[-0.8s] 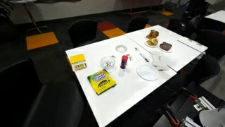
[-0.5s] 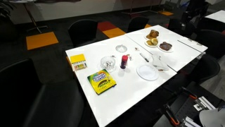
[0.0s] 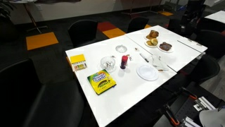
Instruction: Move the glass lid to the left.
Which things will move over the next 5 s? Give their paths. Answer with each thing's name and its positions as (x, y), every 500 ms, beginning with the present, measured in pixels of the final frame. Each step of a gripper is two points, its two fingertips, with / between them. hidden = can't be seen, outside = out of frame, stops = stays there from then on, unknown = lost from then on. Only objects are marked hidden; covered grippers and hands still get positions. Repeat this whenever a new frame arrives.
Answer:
gripper: (193, 26)/(184, 31) (177, 28)/(172, 33) (161, 32)/(158, 37) (152, 33)/(151, 38) (151, 33)/(152, 37) (150, 34)/(151, 38) (140, 36)/(144, 41) (136, 39)/(140, 43) stops

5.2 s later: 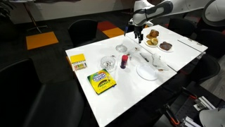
glass lid: (121, 49) (121, 49) (121, 49) (121, 49) (121, 49) (121, 49) (121, 49) (120, 49) (116, 49) (112, 50) (110, 54)
gripper: (136, 38)/(140, 43) (133, 38)/(137, 43) (126, 42)/(129, 47) (124, 42)/(127, 47) (122, 43)/(125, 48) (123, 45)/(124, 48) (123, 45)/(123, 46) (121, 46)/(122, 46) (118, 44)/(118, 45) (113, 46)/(114, 47) (111, 49)/(112, 50)

